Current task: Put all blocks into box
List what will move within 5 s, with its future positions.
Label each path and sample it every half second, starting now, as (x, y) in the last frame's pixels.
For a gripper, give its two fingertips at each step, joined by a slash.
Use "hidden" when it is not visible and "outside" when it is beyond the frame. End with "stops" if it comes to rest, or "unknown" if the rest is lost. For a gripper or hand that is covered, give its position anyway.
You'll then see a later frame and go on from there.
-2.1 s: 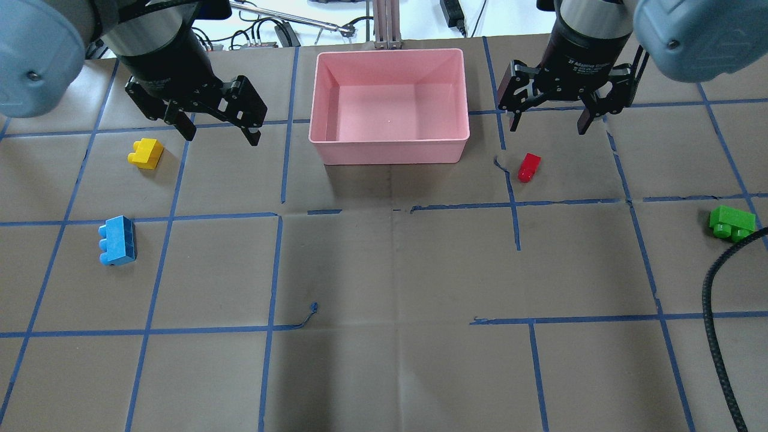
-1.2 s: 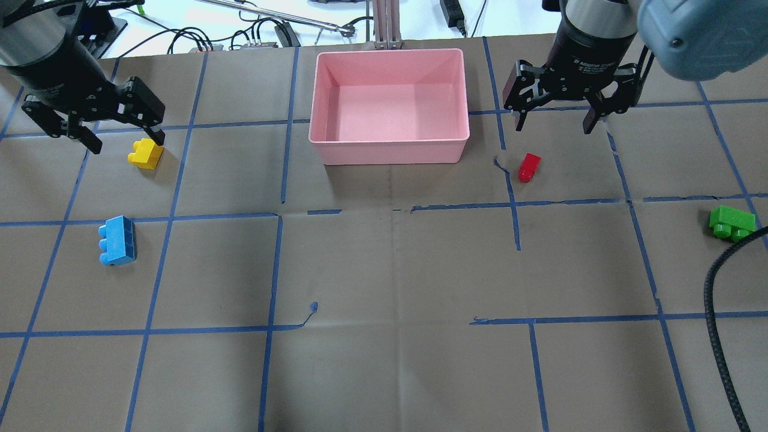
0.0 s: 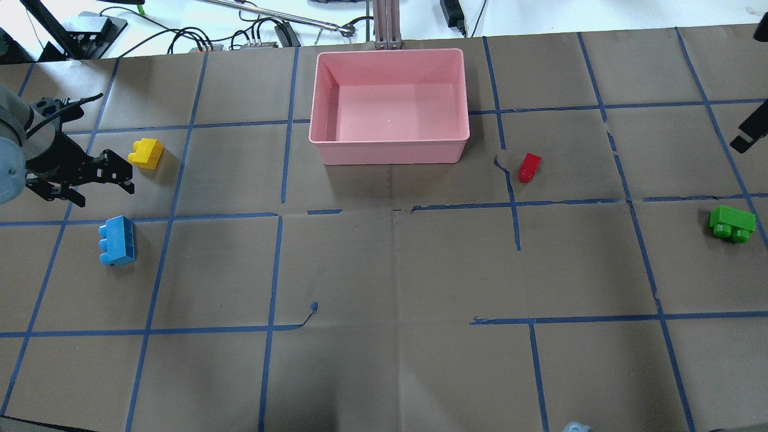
blue block: (118, 240) (118, 240) (118, 240) (118, 240) (119, 241) (159, 200) (206, 153) (289, 117) (350, 106) (367, 103) (370, 119)
green block: (731, 223) (731, 223) (731, 223) (731, 223) (735, 225) (737, 224) (738, 221) (735, 213) (734, 168) (720, 117) (674, 90)
robot's left gripper: (88, 206)/(133, 194) (93, 227)/(136, 218) (96, 242)/(138, 232) (100, 254)/(138, 244) (108, 253)/(136, 246) (120, 229)/(147, 224) (184, 167)/(211, 168) (271, 118)/(297, 127) (340, 111)/(363, 124) (352, 103)/(374, 116) (324, 95)/(358, 113)
robot's right gripper: (743, 152)/outside outside (746, 214)/(758, 185) (728, 236)/(735, 202) (734, 252)/(739, 217) (740, 253)/(744, 219) (743, 243)/(747, 219) (741, 233)/(744, 220) (740, 195)/(745, 183) (716, 129)/(726, 118) (625, 101)/(639, 95)

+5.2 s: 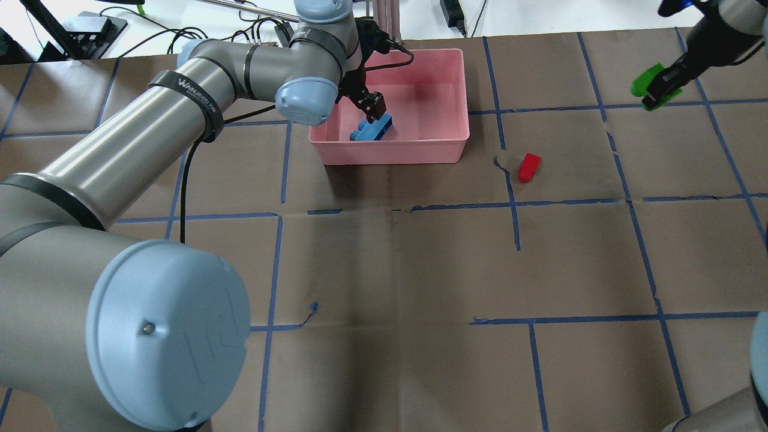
green block: (655, 85) (495, 57) (447, 89) (404, 123) stops
yellow block: hidden (145, 154) (145, 154) (145, 154) (145, 154) (145, 154) (151, 155) (156, 145) (167, 133) (234, 113) (302, 94)
red block: (529, 167) (529, 167) (529, 167) (529, 167) (529, 167) (529, 167) (529, 167) (529, 167) (529, 166) (531, 157) (533, 147)
robot's left gripper: (295, 89)/(331, 105) (186, 100)/(227, 108) (121, 129)/(161, 134) (107, 140)/(143, 148) (114, 140)/(149, 149) (123, 145)/(157, 154) (134, 147)/(165, 155) (142, 150)/(162, 155) (170, 124)/(183, 128) (234, 88)/(248, 92) (304, 79)/(319, 81)
robot's right gripper: (593, 93)/(608, 88) (485, 70)/(501, 68) (411, 95)/(426, 96) (399, 95)/(431, 97) (422, 78)/(466, 79) (490, 82)/(535, 84) (513, 110)/(559, 118) (516, 143)/(558, 155) (510, 157)/(549, 171) (512, 170)/(541, 180) (521, 163)/(536, 168)

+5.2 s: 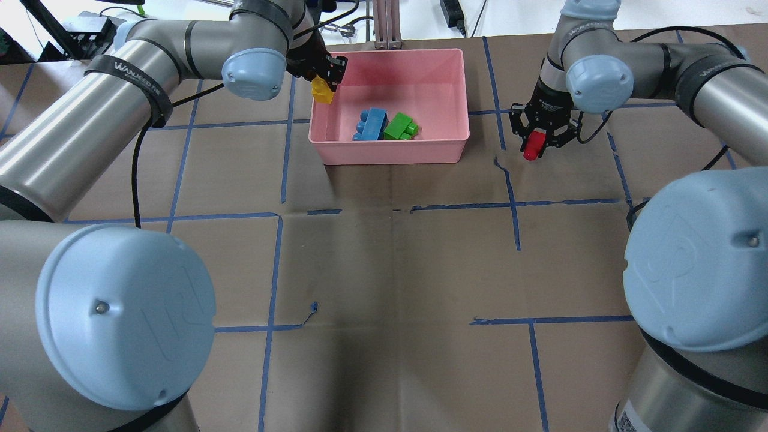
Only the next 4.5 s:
yellow block: (324, 88) (342, 115) stops
red block: (534, 144) (542, 96) (493, 60) (471, 74) (452, 91) (436, 104) stops
robot's left gripper: (319, 85)/(334, 87) (319, 89)/(351, 92) (278, 91)/(324, 94) (226, 105)/(280, 105) (204, 109)/(263, 108) (197, 117)/(257, 116) (185, 125)/(247, 124) (177, 128)/(240, 126) stops
robot's right gripper: (524, 150)/(539, 155) (530, 98)/(547, 102) (484, 68)/(502, 71) (421, 87)/(438, 89) (405, 101)/(430, 104) (412, 89)/(455, 93) (467, 84)/(516, 84) (512, 114)/(570, 114) (528, 135)/(592, 138) (526, 133)/(590, 137)

